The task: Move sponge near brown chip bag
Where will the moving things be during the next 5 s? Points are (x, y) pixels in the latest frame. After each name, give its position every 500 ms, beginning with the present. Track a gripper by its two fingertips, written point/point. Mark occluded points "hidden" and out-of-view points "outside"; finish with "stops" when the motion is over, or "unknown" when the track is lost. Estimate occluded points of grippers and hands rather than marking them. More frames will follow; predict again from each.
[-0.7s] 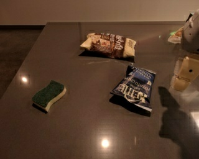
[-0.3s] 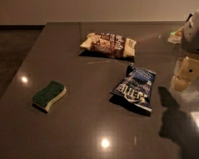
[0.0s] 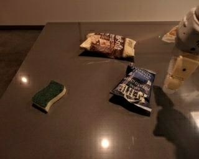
green and yellow sponge: (49, 96) (49, 96) (49, 96) (49, 96) (49, 96) (49, 96) (49, 96) (50, 92) (50, 89) (62, 78) (76, 66)
robot gripper: (167, 91)/(163, 39) (142, 89)/(136, 38) (118, 88)/(112, 40) (96, 91)/(93, 45) (83, 96)/(81, 51) (74, 101)/(71, 57) (64, 105)/(62, 63) (62, 98)/(60, 71) (60, 90)/(58, 78) (72, 80)/(70, 68) (85, 69)/(83, 58)

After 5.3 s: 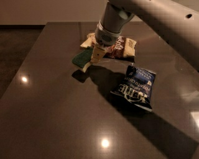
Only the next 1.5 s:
green and yellow sponge: (85, 59) (96, 54) (100, 52) (102, 51)
robot gripper: (93, 62)/(91, 51) (103, 57)/(101, 46) (108, 55)/(106, 44) (109, 55)/(107, 44)

